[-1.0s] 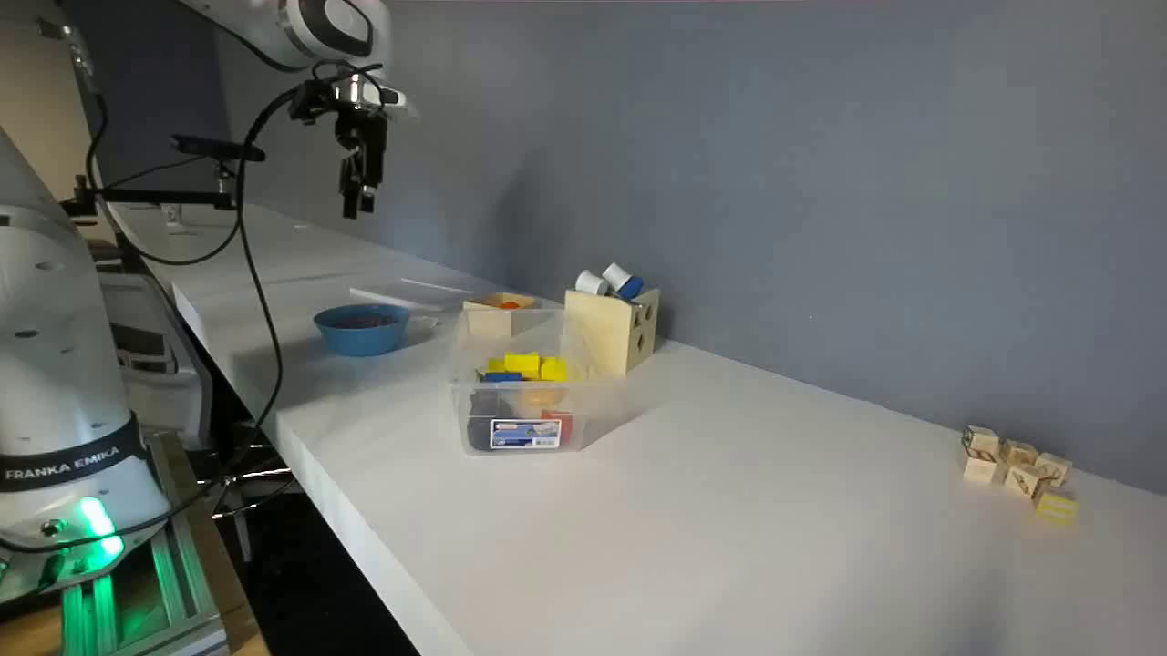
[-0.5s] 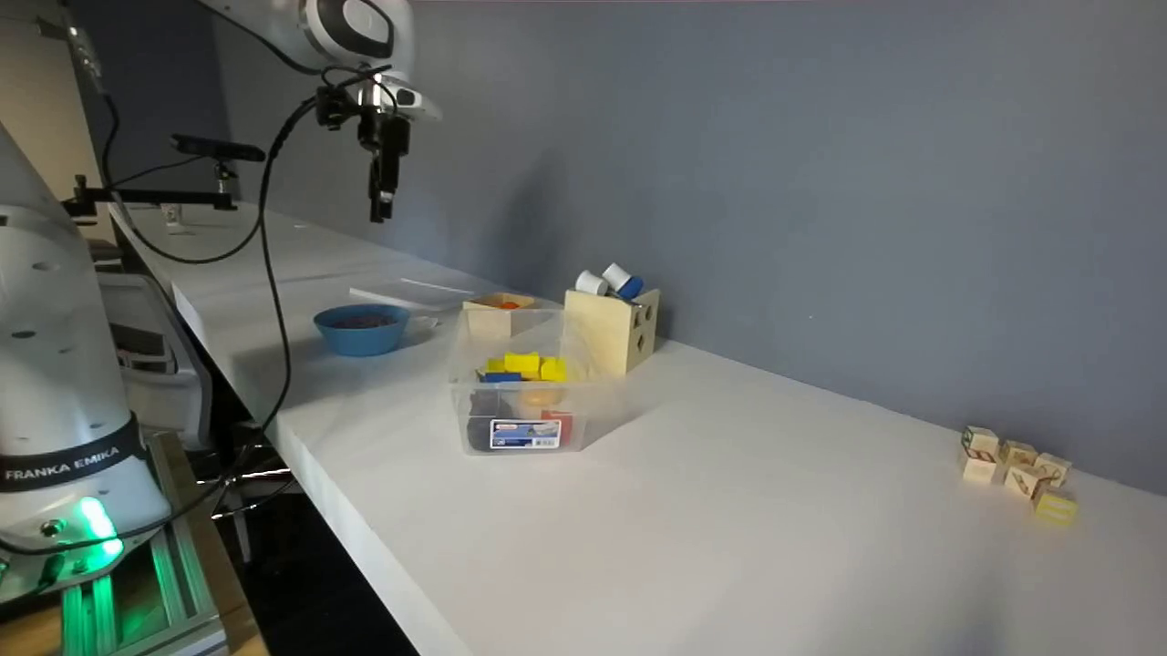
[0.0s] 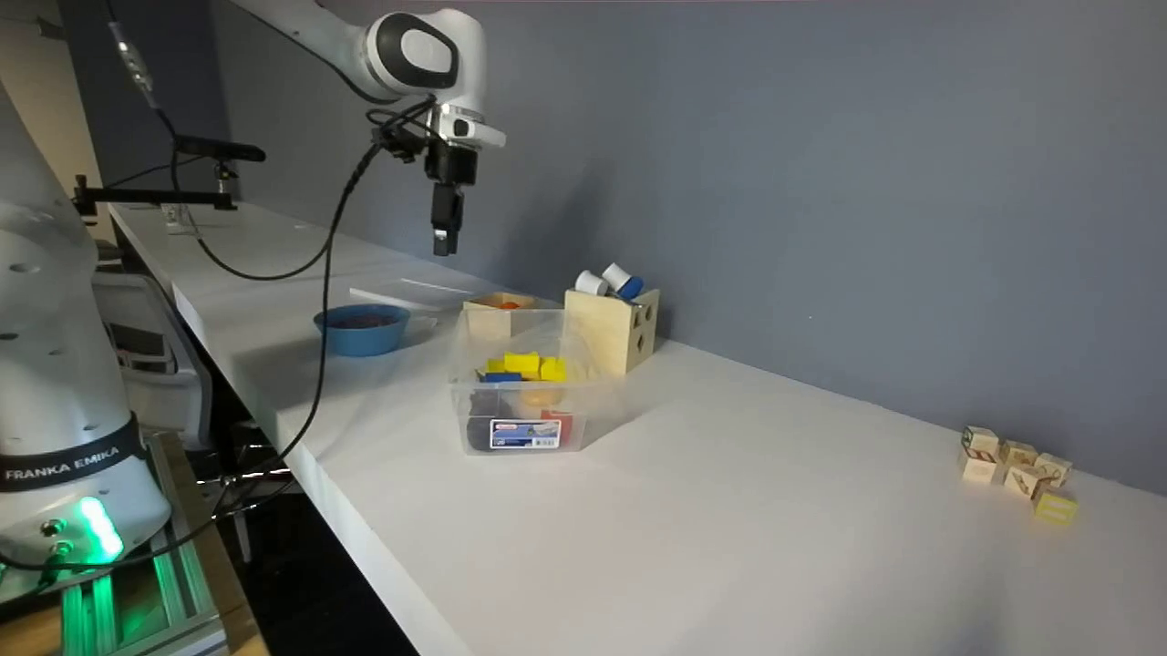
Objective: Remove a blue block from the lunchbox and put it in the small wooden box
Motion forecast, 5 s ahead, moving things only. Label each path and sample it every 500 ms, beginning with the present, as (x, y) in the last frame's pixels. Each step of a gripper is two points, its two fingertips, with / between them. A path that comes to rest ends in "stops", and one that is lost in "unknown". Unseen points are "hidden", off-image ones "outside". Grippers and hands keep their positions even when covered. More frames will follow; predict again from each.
blue block: (501, 379) (501, 379) (501, 379) (501, 379) (501, 379) (501, 379) (501, 379) (501, 379) (504, 373) (504, 334) (506, 290)
gripper: (443, 255)/(452, 254) (466, 290)/(478, 289) (469, 299)/(482, 298) (500, 335)/(509, 330) (498, 358)/(505, 352) (485, 364)/(494, 358) (502, 378)/(510, 366) (503, 384)/(506, 374) (505, 382)/(507, 376) (504, 337)/(506, 331) (511, 288)/(510, 282)

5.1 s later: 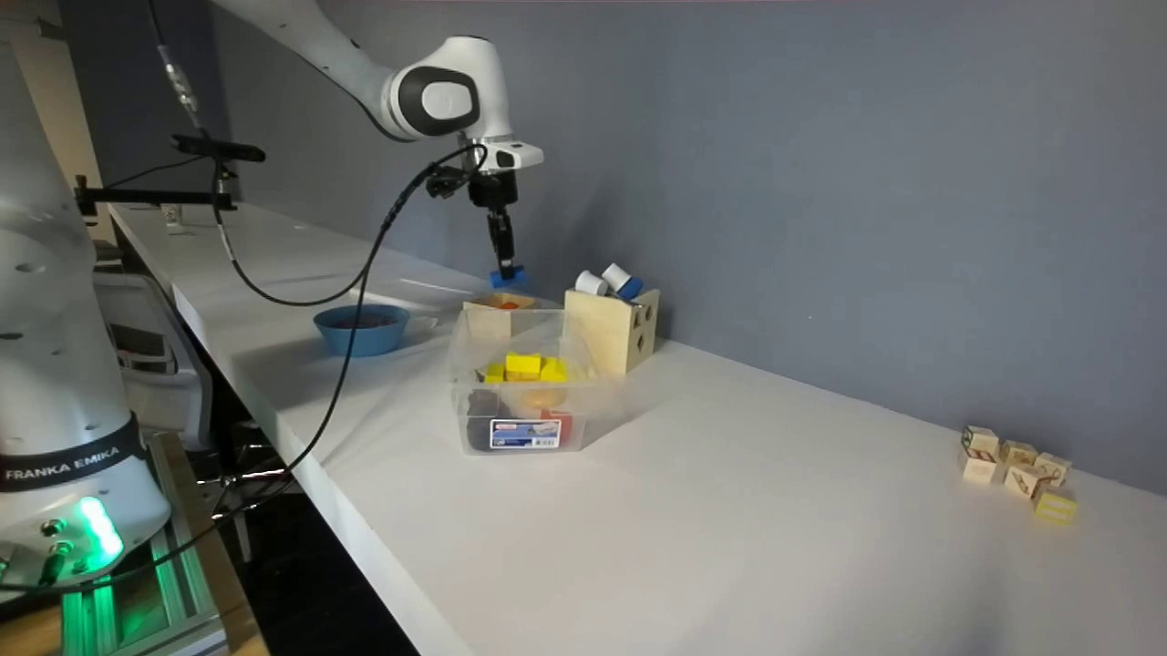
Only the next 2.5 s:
gripper: (508, 277)/(507, 272) (497, 267)/(491, 266) (515, 269)/(504, 270) (528, 281)/(515, 282) (525, 285)/(512, 284) (499, 293)/(486, 291)

